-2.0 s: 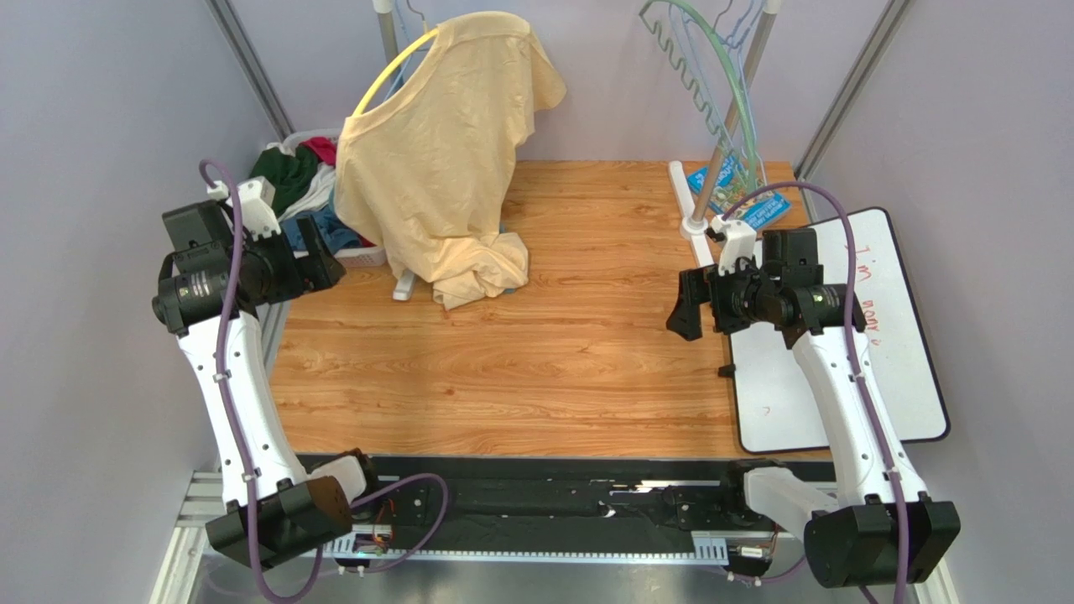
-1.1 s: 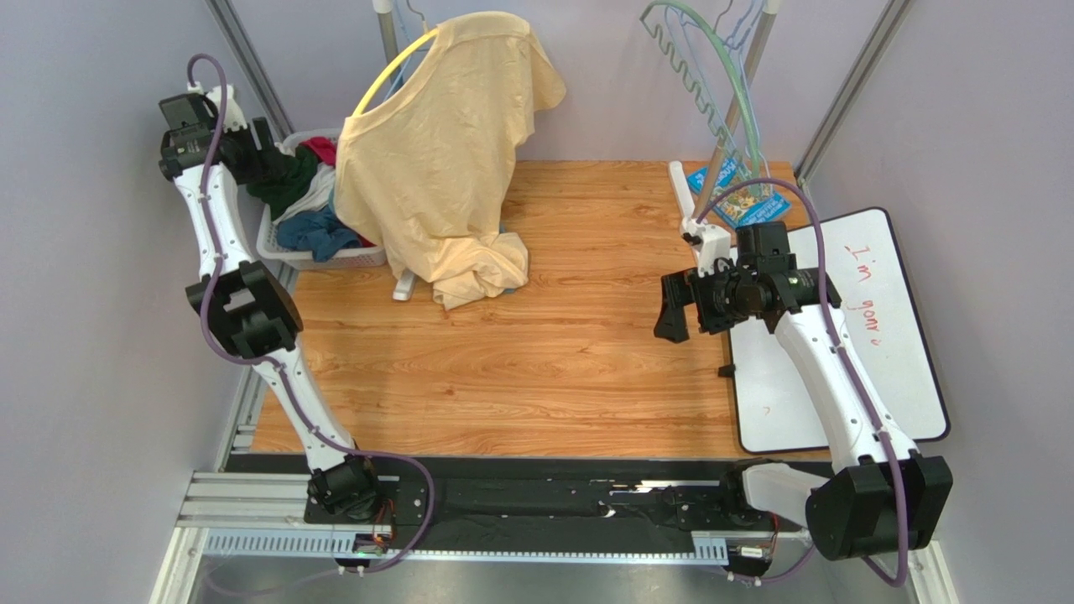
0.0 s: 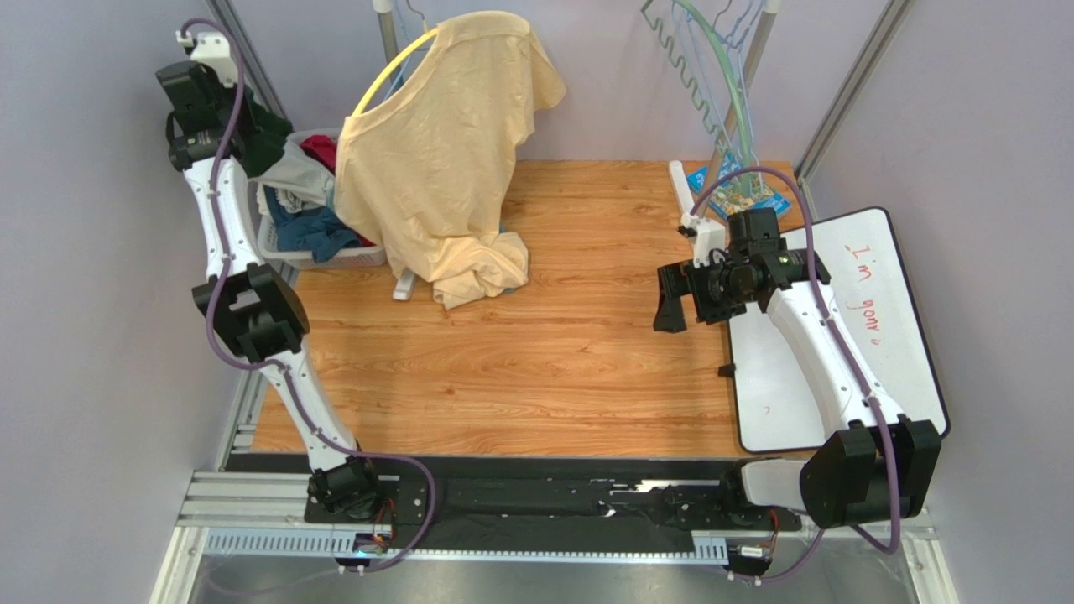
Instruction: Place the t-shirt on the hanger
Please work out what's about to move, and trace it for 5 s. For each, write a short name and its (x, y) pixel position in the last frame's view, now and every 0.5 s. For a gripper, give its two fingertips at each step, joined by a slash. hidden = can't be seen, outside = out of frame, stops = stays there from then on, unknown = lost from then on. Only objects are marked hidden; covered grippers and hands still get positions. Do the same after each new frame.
green and white t-shirt: (282, 159) (284, 141) (282, 124) (246, 121) (297, 224) (464, 219) (444, 251) (434, 307) (432, 326) (443, 325) (481, 327)
robot's left gripper: (245, 112)/(245, 112) (253, 79)/(253, 79) (245, 47)/(245, 47) outside (213, 32)/(213, 32) (445, 43)/(445, 43) (383, 130)/(383, 130) (356, 294)/(356, 294) (352, 308)/(352, 308) (360, 308)/(360, 308) (381, 305)/(381, 305)
robot's right gripper: (656, 328)/(696, 317) (657, 327)/(698, 314) (655, 327)/(695, 314) (657, 325)/(698, 309) (653, 327)/(692, 310) (652, 326)/(690, 310) (651, 320)/(689, 304) (612, 331)/(642, 309) (506, 312)/(534, 286) (515, 320)/(516, 320) (633, 280)/(633, 280)

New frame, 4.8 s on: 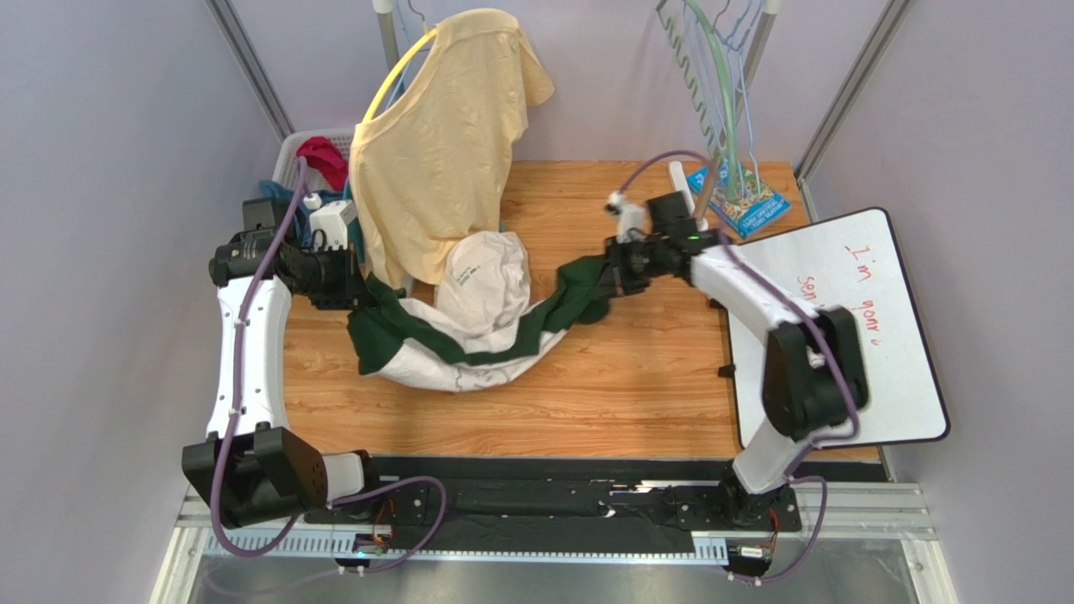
green and white t-shirt: (473, 320) (498, 342) (508, 351) (508, 351) (505, 349) (502, 346) (502, 346) (504, 276) (508, 225) (536, 317) (547, 359)
pale green hanger: (706, 84) (710, 79) (714, 86) (726, 96) (707, 80) (711, 94) stops
robot's left gripper: (374, 303)/(374, 303) (372, 340)/(401, 351) (421, 361)/(425, 396) (434, 383)/(427, 408) (423, 319)/(423, 319) (417, 321)/(417, 321) (418, 319)/(418, 319) (406, 242)/(406, 242) (344, 84)/(344, 84) (434, 316)/(434, 316) (442, 367)/(442, 367)
robot's right gripper: (590, 298)/(590, 298) (628, 350)/(649, 341) (593, 361)/(607, 332) (571, 352)/(580, 320) (568, 350)/(571, 315) (561, 344)/(560, 310) (564, 337)/(563, 333) (594, 230)/(594, 230) (683, 80)/(683, 80) (645, 303)/(645, 303) (625, 363)/(625, 363)

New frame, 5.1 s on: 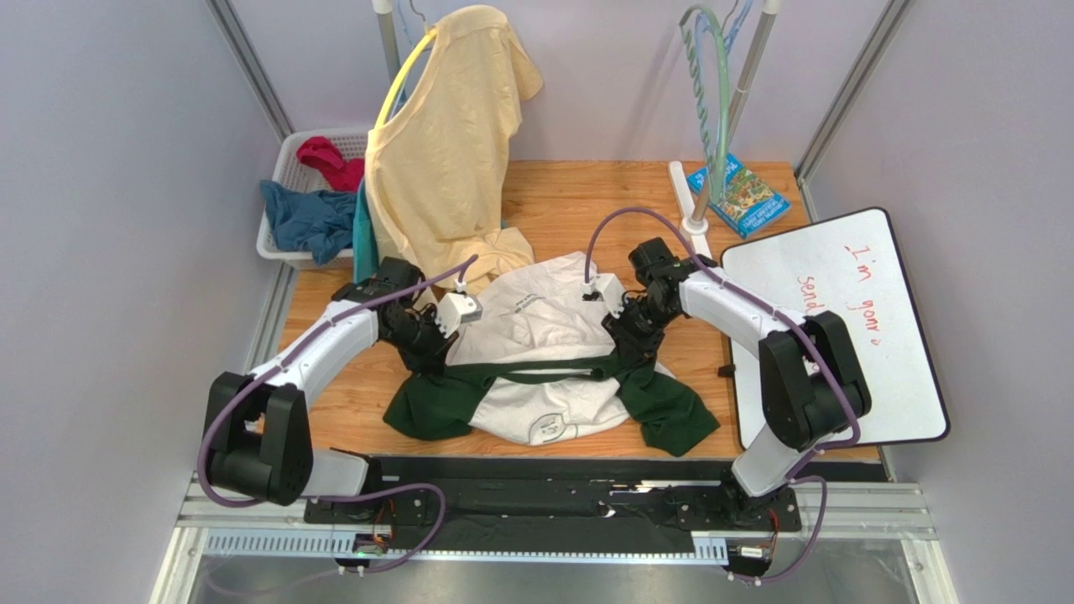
pale green hanger: (708, 96) (711, 91) (715, 97) (716, 99) (711, 98) (711, 87) (700, 78) (692, 94) (654, 180) (593, 309) (570, 360)
robot's left gripper: (442, 372)/(442, 372) (418, 289)/(441, 324) (403, 248)/(433, 286) (403, 248)/(434, 286) (402, 248)/(433, 286) (404, 248)/(435, 285) (409, 249)/(440, 287) (418, 257)/(447, 295) (441, 272)/(463, 312) (458, 253)/(475, 307) (502, 343)/(502, 346)
robot's right gripper: (625, 365)/(627, 361) (635, 285)/(667, 235) (691, 102)/(744, 87) (697, 97)/(741, 93) (690, 106)/(712, 107) (697, 107)/(698, 107) (692, 88)/(693, 89) (677, 87)/(678, 87) (660, 189)/(660, 189) (623, 380)/(623, 379) (620, 403)/(620, 402)

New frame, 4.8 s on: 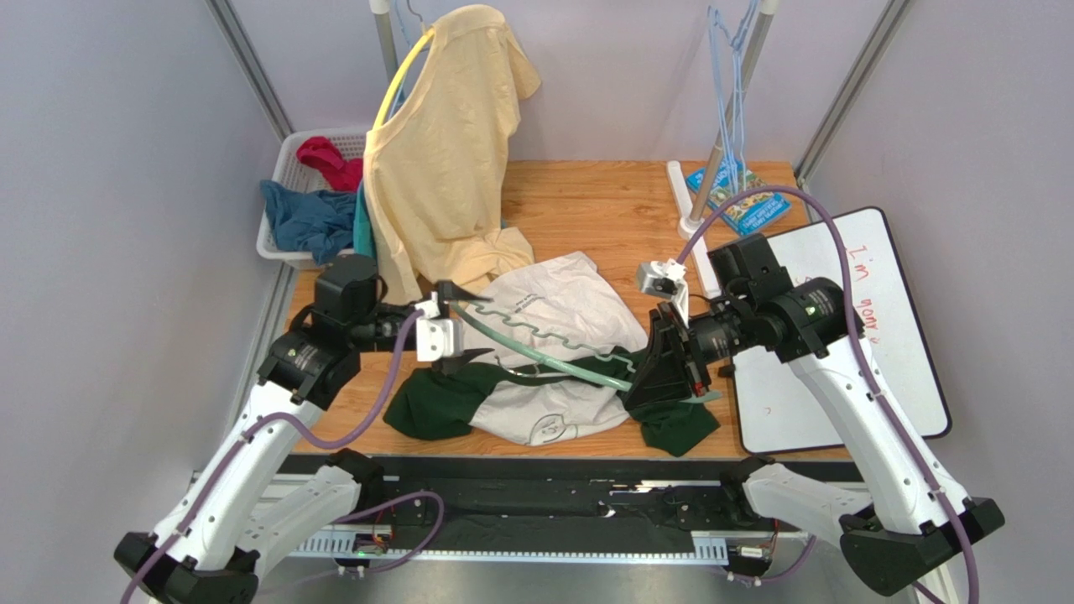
pale green hanger: (576, 357) (559, 367) (558, 365) (561, 369) (600, 379) (638, 385) (641, 381) (630, 367) stops
robot's left gripper: (493, 303)/(494, 347) (495, 357)/(495, 358) (493, 358)/(493, 359) (497, 357)/(498, 359) (471, 338)/(477, 369) (484, 372)/(481, 393) (490, 367)/(485, 386) (488, 370)/(488, 370) (482, 370)/(476, 392) (486, 368)/(485, 377) (488, 366)/(488, 366)
robot's right gripper: (624, 402)/(623, 401) (611, 385)/(618, 338) (565, 353)/(569, 298) (536, 349)/(535, 336) (585, 351)/(585, 351) (624, 365)/(624, 365) (621, 363)/(621, 362) (613, 350)/(613, 350) stops

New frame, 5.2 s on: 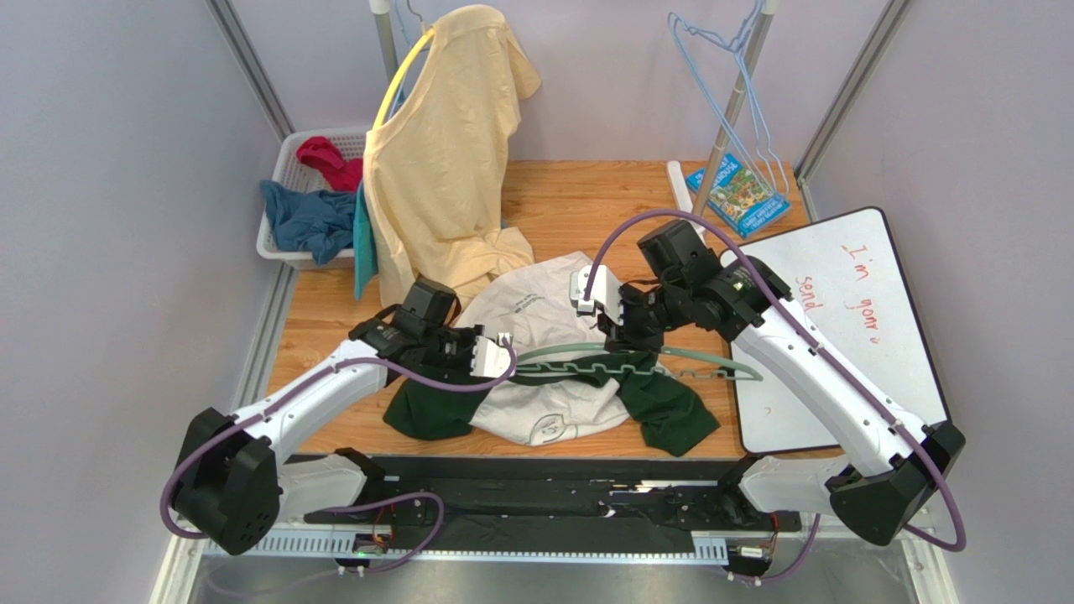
pale green hanger: (626, 361) (620, 356) (615, 350) (605, 348) (590, 349) (565, 347) (549, 344) (555, 322) (545, 322) (539, 321) (539, 329)
robot's left gripper: (487, 360)/(487, 360) (487, 361)/(487, 361) (485, 355)/(485, 355) (486, 355)/(486, 355) (488, 343)/(488, 343) (490, 337)/(490, 337) (496, 331)/(496, 331) (496, 328)/(496, 328) (501, 317)/(501, 317) (506, 318)/(506, 318) (499, 310)/(498, 327)
robot's right gripper: (607, 345)/(607, 345) (601, 337)/(601, 337) (600, 332)/(600, 332) (592, 332)/(592, 331) (575, 338)/(575, 337) (558, 331)/(558, 331) (544, 327)/(543, 327) (555, 312)/(555, 312) (531, 313)/(531, 312) (520, 306)/(520, 306) (509, 302)/(509, 302)

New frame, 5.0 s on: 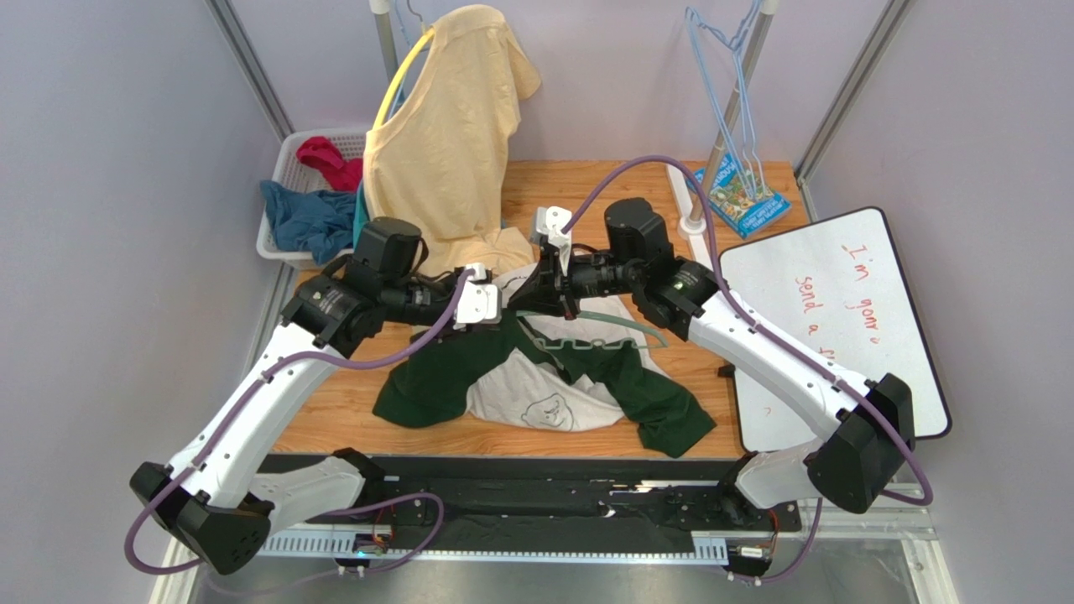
green and white t-shirt: (539, 356) (539, 356) (536, 357) (531, 354) (529, 352) (529, 351) (527, 348) (524, 350) (520, 349) (518, 345) (535, 342)
pale green hanger: (539, 329) (539, 329) (531, 333) (523, 296) (513, 281) (507, 275) (495, 273) (498, 301) (497, 308) (495, 304) (522, 305)
robot's left gripper: (499, 310)/(498, 327) (483, 306)/(479, 348) (499, 334)/(499, 337) (492, 306)/(493, 308) (485, 299)/(487, 300) (483, 298)/(485, 299) (466, 297)/(468, 298) (458, 320)/(459, 323) (451, 316)/(452, 319) (451, 310)/(451, 313) (493, 304)/(494, 307)
robot's right gripper: (509, 302)/(509, 302) (505, 305)/(505, 305) (505, 310)/(511, 279) (595, 313)/(626, 290) (561, 334)/(595, 315) (543, 332)/(573, 317) (592, 308)/(595, 307) (607, 292)/(607, 292) (616, 291)/(616, 291) (627, 278)/(627, 278) (607, 277)/(607, 277)

